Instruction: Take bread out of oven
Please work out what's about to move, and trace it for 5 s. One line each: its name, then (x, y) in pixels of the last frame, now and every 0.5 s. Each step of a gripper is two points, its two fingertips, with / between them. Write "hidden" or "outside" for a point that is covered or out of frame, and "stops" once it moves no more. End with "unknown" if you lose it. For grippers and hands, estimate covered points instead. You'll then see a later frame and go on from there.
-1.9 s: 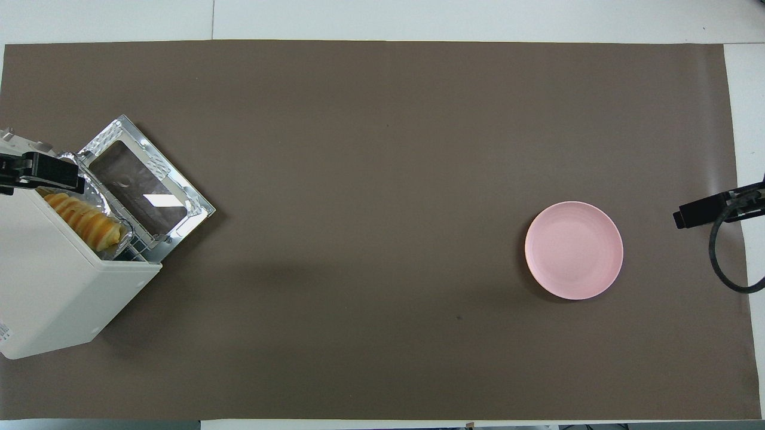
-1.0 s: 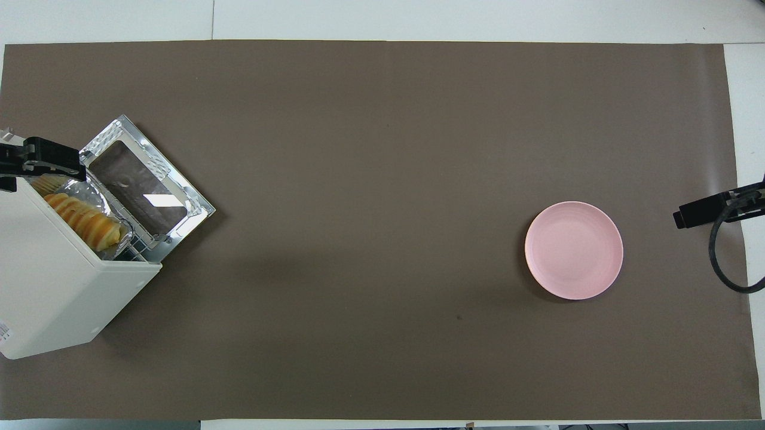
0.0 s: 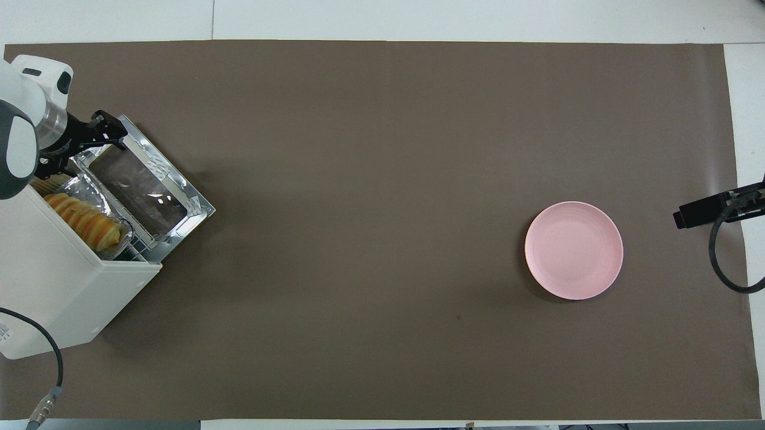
aluminium foil tray: (76, 209) (76, 209) (77, 209) (147, 190) (254, 191) (313, 207) (334, 214) (343, 215) stops
golden ridged bread roll: (81, 221) (81, 221) (82, 220) (152, 192) (255, 189) (313, 207) (334, 214) (342, 215) stops
robot's left gripper: (116, 143)/(70, 168) (127, 156)/(86, 179) (110, 177)/(105, 179) (155, 141)/(154, 142) (299, 154)/(298, 154) (354, 184)/(353, 184) (369, 191)/(368, 191) (370, 175)/(344, 178) (177, 120)/(121, 140) (81, 188)/(17, 205) (75, 205)/(11, 220)
robot's right gripper: (744, 206)/(681, 219) (744, 206)/(681, 219) (744, 206)/(681, 219) (744, 206)/(681, 219) (744, 206)/(681, 219) (744, 206)/(681, 219) (743, 207)/(680, 220) (744, 207)/(681, 220) (743, 209)/(680, 222) (665, 195)/(606, 210) (512, 193)/(462, 204)

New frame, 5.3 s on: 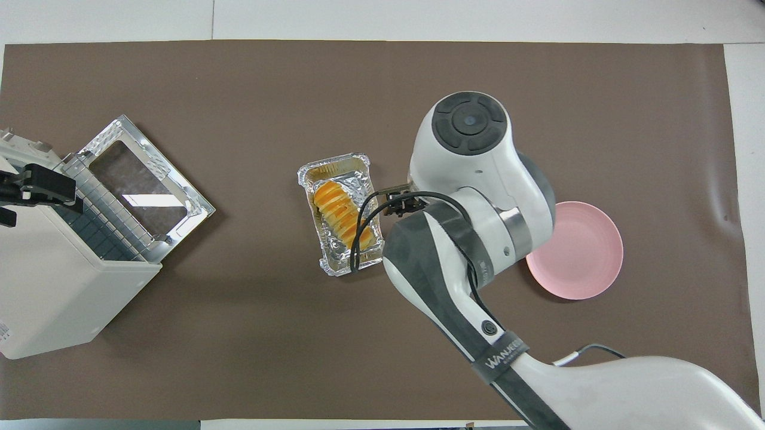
aluminium foil tray: (343, 215) (343, 215) (343, 215) (344, 214) (390, 193) (487, 153) (553, 138) (564, 136) stops
golden ridged bread roll: (342, 215) (342, 215) (342, 215) (343, 215) (387, 196) (481, 157) (547, 142) (557, 139) stops
robot's right gripper: (448, 202)/(400, 210) (402, 195)/(359, 201) (394, 189)/(357, 196) (376, 192)/(371, 193) (391, 188)/(390, 188) (515, 135)/(514, 135) (600, 113)/(599, 113) (587, 118)/(586, 118) (592, 119)/(574, 121) (594, 120)/(552, 127) (584, 123)/(543, 130)

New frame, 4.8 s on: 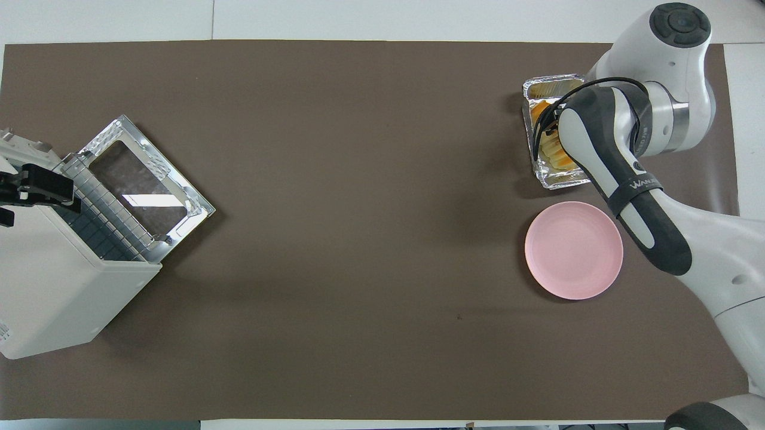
golden ridged bread roll: (555, 136) (555, 136) (557, 136) (574, 134) (577, 170) (566, 215) (562, 232) (559, 235) (554, 237) stops
robot's left gripper: (72, 205)/(7, 217) (83, 205)/(18, 214) (95, 205)/(30, 212) stops
robot's right gripper: (589, 121)/(548, 129) (575, 127)/(535, 134) (563, 131)/(544, 134) (574, 130)/(566, 131) (584, 162)/(575, 163) (569, 213)/(560, 213) (562, 231)/(554, 232) (567, 234)/(548, 235) (585, 235)/(541, 236) (644, 205)/(593, 211) (751, 217)/(687, 226)

